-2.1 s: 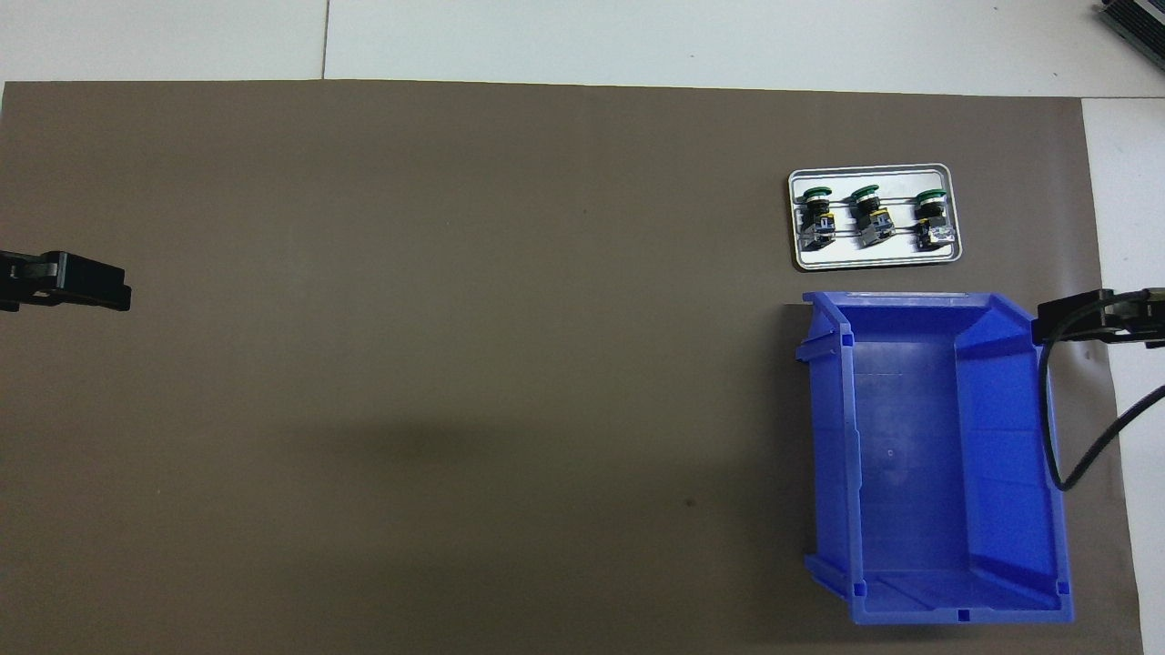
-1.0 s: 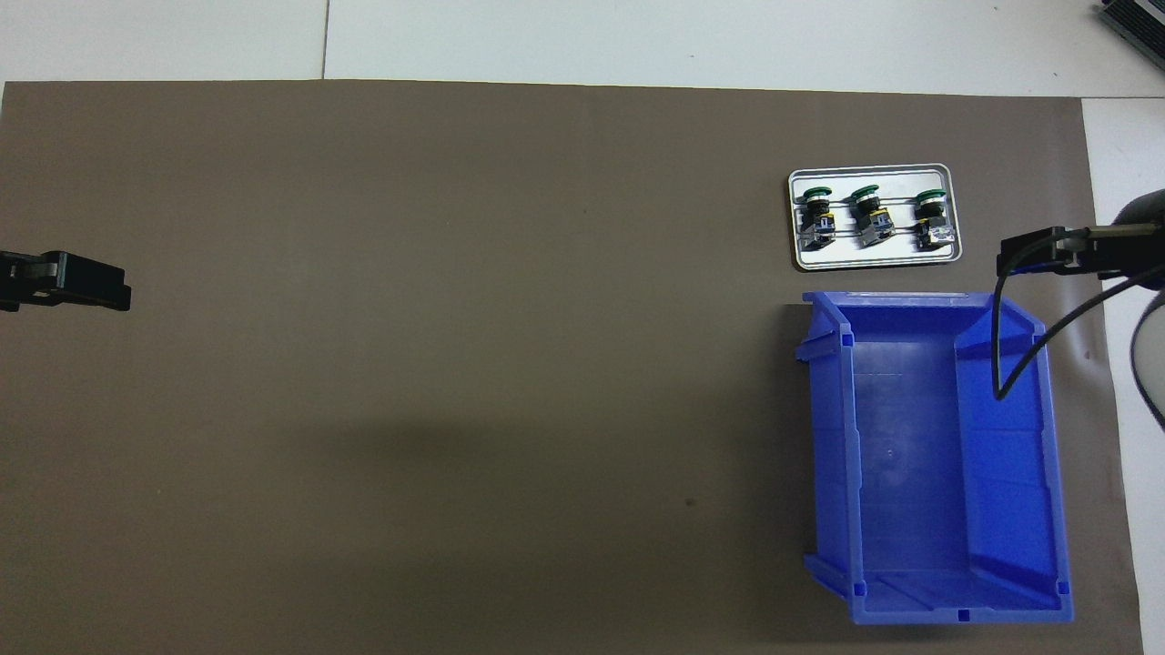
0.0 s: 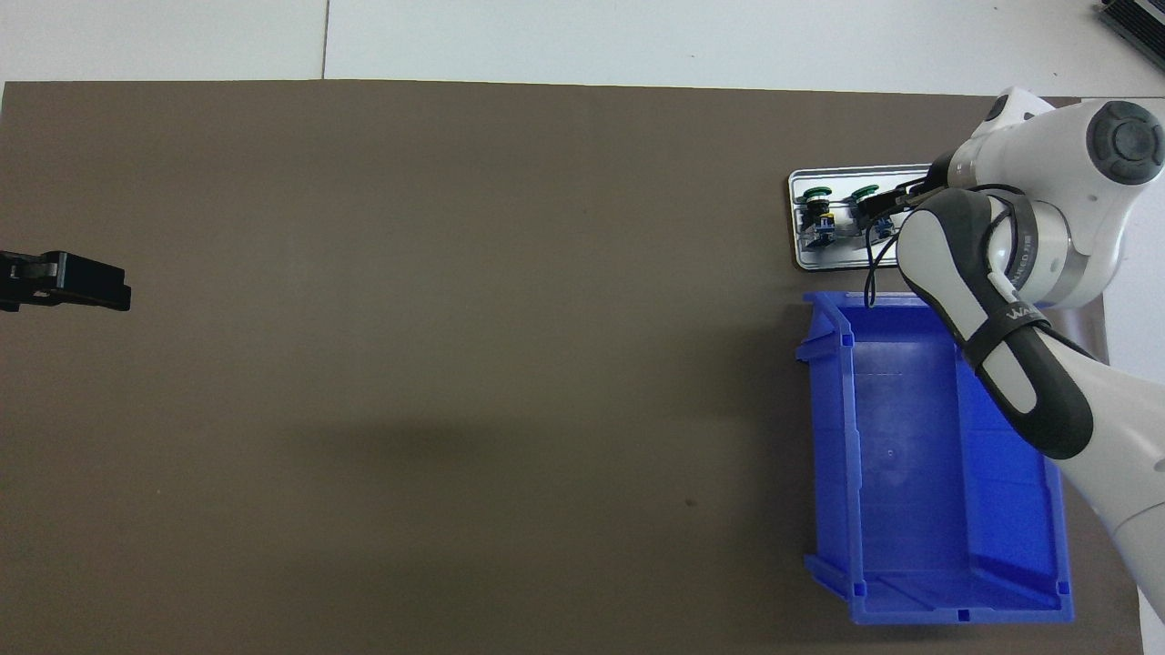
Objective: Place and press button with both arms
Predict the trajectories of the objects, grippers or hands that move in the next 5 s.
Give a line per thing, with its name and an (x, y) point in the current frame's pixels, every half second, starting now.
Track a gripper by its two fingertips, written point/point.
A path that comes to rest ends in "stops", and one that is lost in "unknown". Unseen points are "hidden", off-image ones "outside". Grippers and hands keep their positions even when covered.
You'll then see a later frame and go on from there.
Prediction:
green push button: (872, 215) (872, 214) (876, 209) (888, 195) (899, 182) hidden hidden hidden (492, 364) (489, 370) (488, 373)
robot's left gripper: (118, 297)/(13, 299) (118, 297)/(13, 299) (118, 297)/(13, 299) (118, 297)/(13, 299) (118, 297)/(13, 299) (118, 297)/(13, 299) (118, 297)/(13, 299) (118, 297)/(13, 299) (118, 297)/(13, 299) (128, 299)/(23, 299) (232, 317)/(135, 292)
robot's right gripper: (932, 185)/(872, 205) (911, 201)/(856, 220) (893, 209)/(864, 219) (892, 187)/(871, 192) (890, 178)/(866, 168) (744, 214)/(732, 191) (585, 283)/(583, 257) (502, 337)/(502, 314) (490, 369)/(489, 346) (490, 392)/(487, 357) (512, 380)/(494, 312)

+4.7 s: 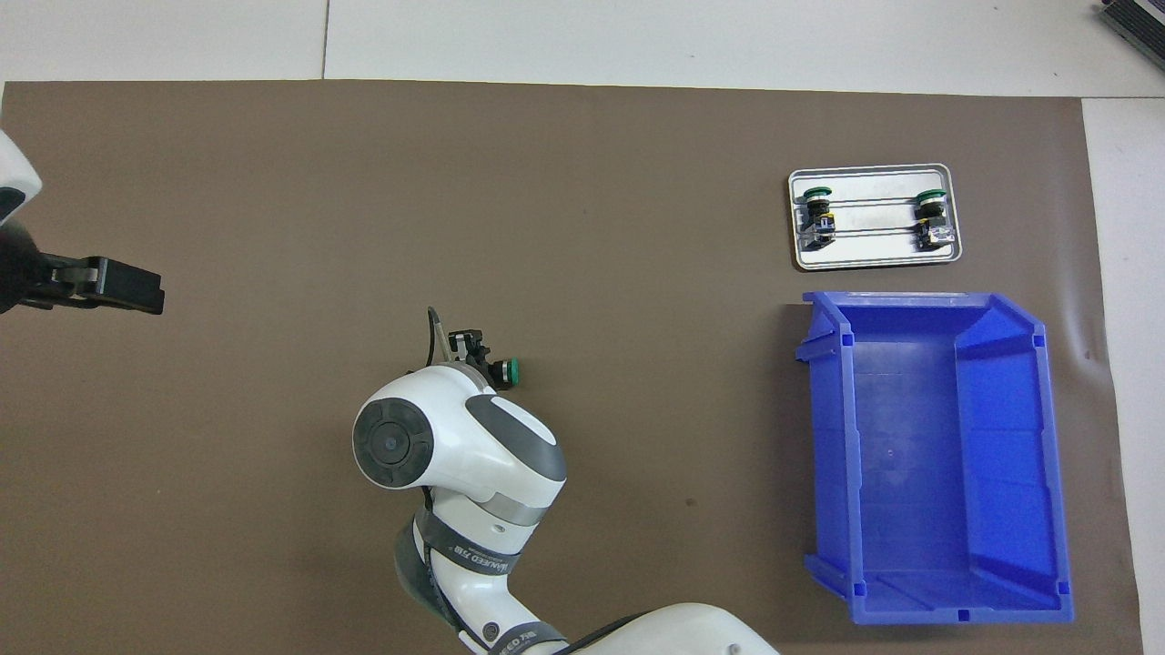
green push button: (488, 373) (488, 373) (488, 373) (488, 373) hidden hidden hidden hidden hidden hidden (502, 331)
robot's left gripper: (157, 301)/(54, 297) (256, 331)/(168, 292) (392, 384)/(341, 312) (482, 389)/(459, 317) (511, 384)/(498, 317) (520, 390)/(510, 326) (512, 404)/(504, 341) (510, 404)/(503, 350) (510, 386)/(508, 362) (508, 380)/(505, 358) (504, 344)/(499, 322)
robot's right gripper: (491, 401)/(483, 352) (552, 355)/(529, 284) (741, 299)/(698, 227) (964, 287)/(891, 233) (1109, 306)/(1018, 273) outside/(1094, 280) outside/(1106, 306) outside/(1073, 314) stops

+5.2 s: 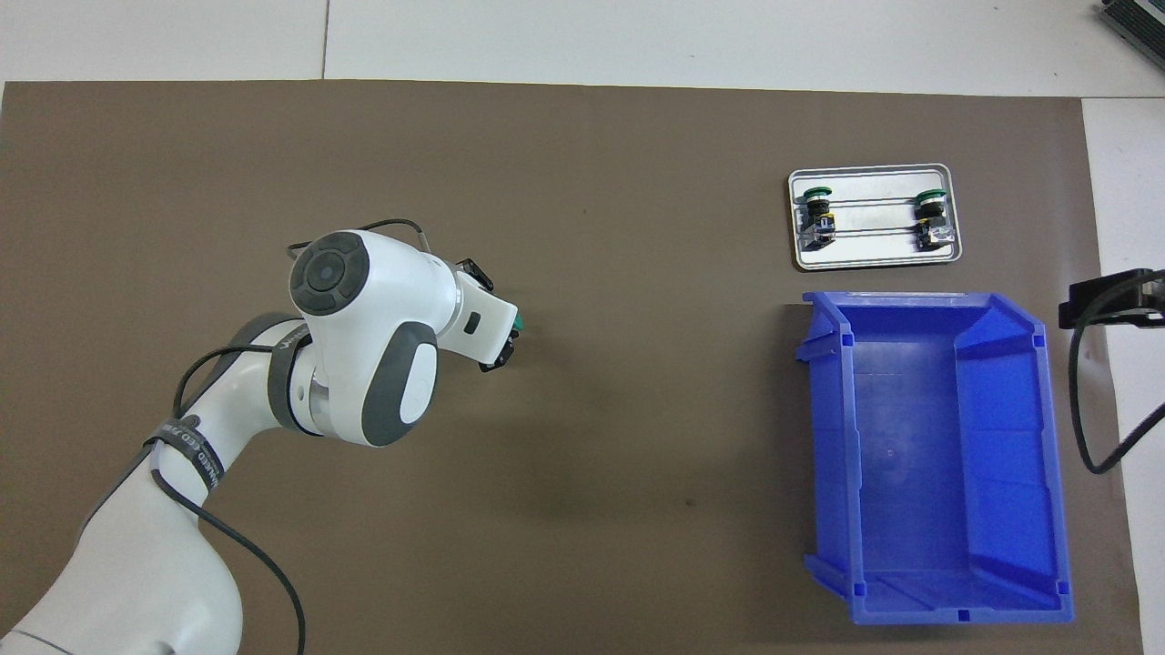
green push button: (502, 331) (467, 299) (444, 311) (428, 331) (432, 366) (427, 396) (430, 427) (447, 406) (469, 388) (478, 378) (479, 377)
robot's left gripper: (513, 331)/(505, 309) (478, 311)/(471, 290) (445, 311)/(441, 290) (441, 339)/(437, 317) (449, 376)/(446, 353) (440, 405)/(439, 381) (443, 438)/(442, 413) (472, 414)/(469, 389) (484, 396)/(480, 372) (493, 385)/(489, 361) (493, 384)/(489, 361)

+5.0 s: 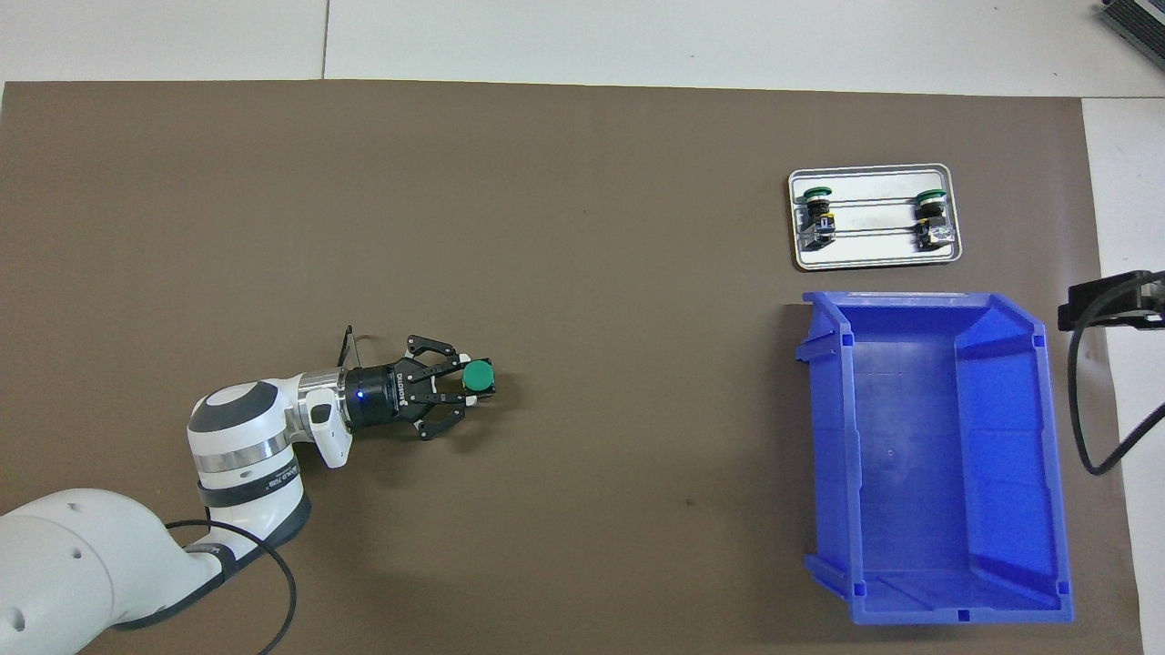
robot's left gripper: (493, 384)/(489, 361) (492, 393)/(486, 356) (488, 405)/(479, 349) (488, 413)/(479, 348) (487, 394)/(481, 325) (476, 334)/(477, 266) (455, 261)/(462, 206) (448, 232)/(427, 190) (377, 270)/(302, 236) (204, 325)/(100, 307) (166, 315)/(58, 315)

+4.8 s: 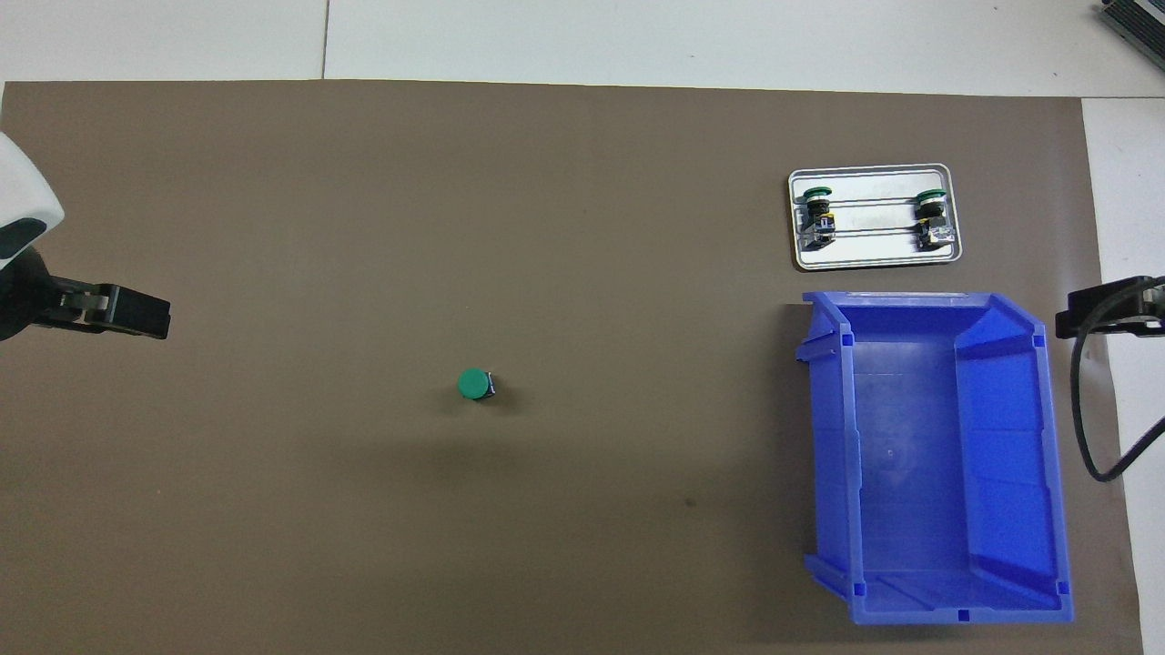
robot's left gripper: (157, 325)/(50, 315) (170, 303)/(71, 314) (232, 314)/(151, 317) (410, 329)/(409, 329) (460, 343)/(459, 343) (463, 349)/(462, 349) (470, 369)/(469, 369) (476, 379)/(476, 379) (474, 381)/(473, 381) (459, 345)/(458, 346) (252, 282)/(246, 282)

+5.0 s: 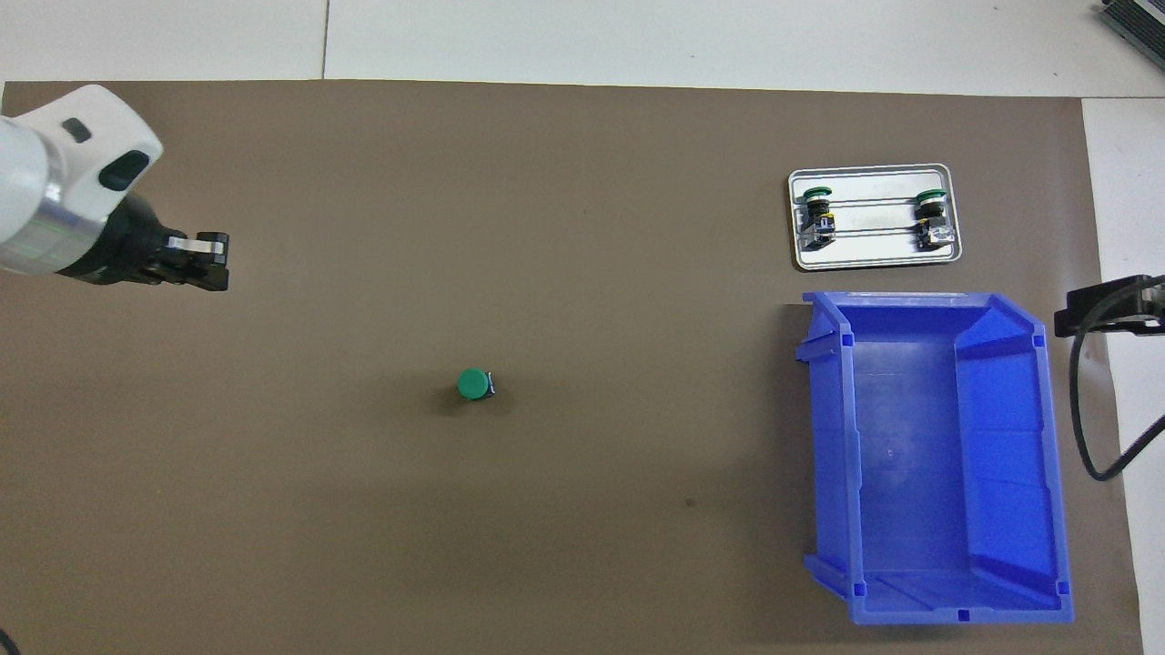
robot's left gripper: (229, 279)/(221, 280) (172, 270)/(96, 269) (188, 272)/(88, 269) (207, 284)/(110, 281) (201, 284)/(103, 282) (158, 282)/(59, 286) stops
robot's right gripper: outside/(1065, 325) (995, 301)/(895, 289) (776, 314)/(685, 300) (575, 343)/(497, 334) (516, 355)/(446, 356) (509, 352)/(443, 363) (507, 368)/(445, 381) (494, 370)/(466, 377) (504, 352)/(475, 358) (645, 280)/(609, 279) (875, 263)/(838, 266)

